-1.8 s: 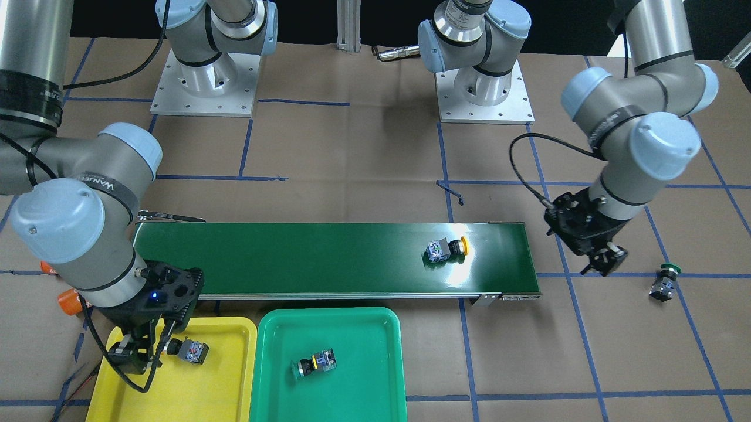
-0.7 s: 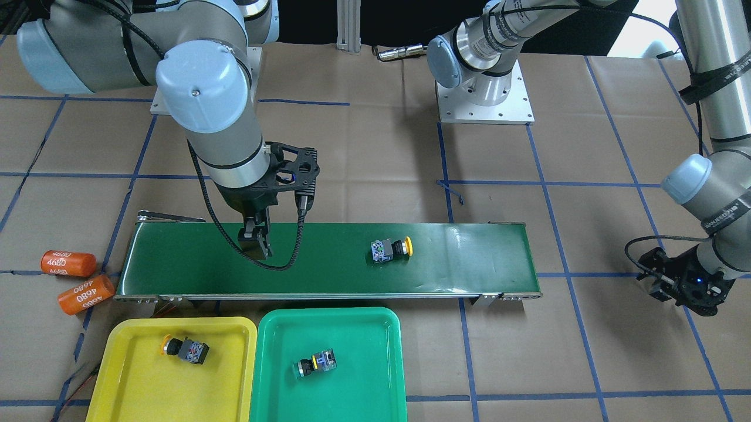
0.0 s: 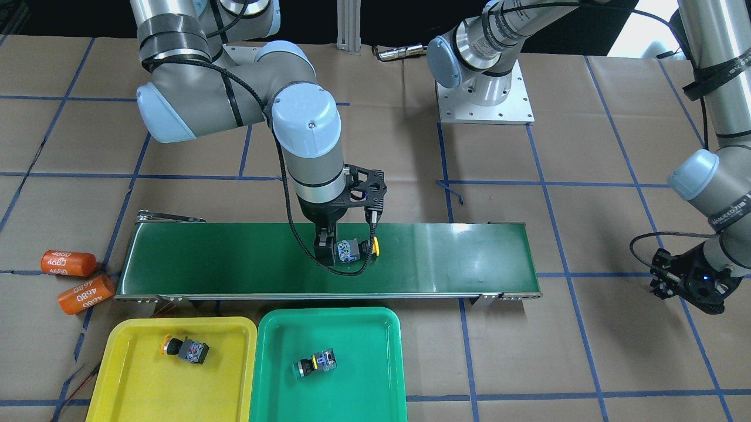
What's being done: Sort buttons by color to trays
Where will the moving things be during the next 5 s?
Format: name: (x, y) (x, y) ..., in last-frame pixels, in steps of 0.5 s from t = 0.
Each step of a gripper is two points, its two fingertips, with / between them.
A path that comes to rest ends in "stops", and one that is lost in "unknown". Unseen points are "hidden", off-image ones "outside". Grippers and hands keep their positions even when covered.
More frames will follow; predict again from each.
yellow-capped push button: (358, 250) (333, 249) (296, 261) (253, 280) (209, 298) (188, 331) (179, 372) (173, 400) stops
green-capped push button: hidden hidden hidden hidden (461, 258) (444, 257) (418, 256) (392, 256) (367, 256) (342, 256) (316, 256)
robot's left gripper: (665, 293)/(652, 283) (615, 288)/(604, 275) (520, 284)/(515, 268) (475, 268)/(473, 253) (473, 271)/(469, 242) (476, 255)/(462, 221) (482, 199)/(449, 169) (502, 166)/(451, 151) (521, 139)/(465, 139) (520, 136)/(465, 139) (512, 142)/(457, 144)
robot's right gripper: (333, 218)/(329, 260) (343, 225)/(342, 265) (309, 235)/(307, 268) (270, 247)/(268, 265) (204, 271)/(201, 291) (164, 356)/(159, 380) (161, 386)/(156, 414) (152, 329)/(139, 386) (221, 248)/(216, 300) (294, 235)/(292, 281) (319, 244)/(320, 284)

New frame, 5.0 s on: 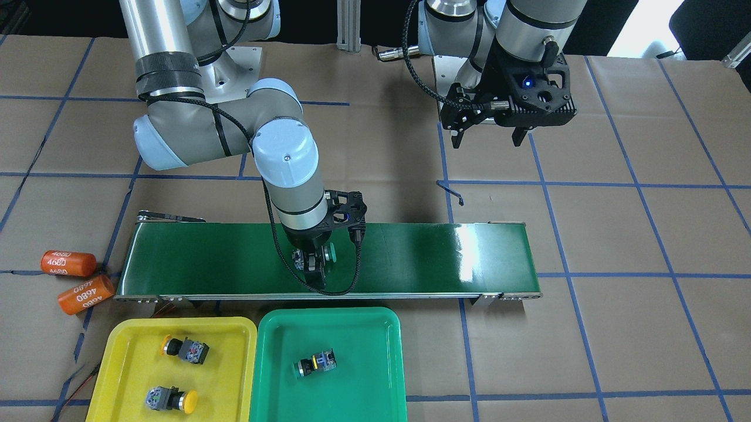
green-capped push button: (315, 256) (282, 262) (250, 268) (252, 323) (255, 378) (273, 403) (300, 412) (318, 418) stops
robot's left gripper: (512, 143)/(457, 144) (499, 147)/(444, 146) (490, 151)/(435, 149) (492, 152)/(436, 150) (493, 153)/(437, 151) (494, 151)/(438, 149) (494, 148)/(438, 145) (494, 147)/(438, 145) (489, 149)/(433, 146) (481, 149)/(425, 145) (480, 154)/(424, 151)
robot's right gripper: (319, 245)/(320, 284) (288, 254)/(287, 289) (249, 266)/(249, 281) (208, 295)/(206, 311) (233, 374)/(231, 393) (298, 394)/(298, 414) (292, 362)/(290, 409) (240, 285)/(223, 341) (182, 186)/(131, 228) (188, 126)/(126, 140) (214, 123)/(155, 127)

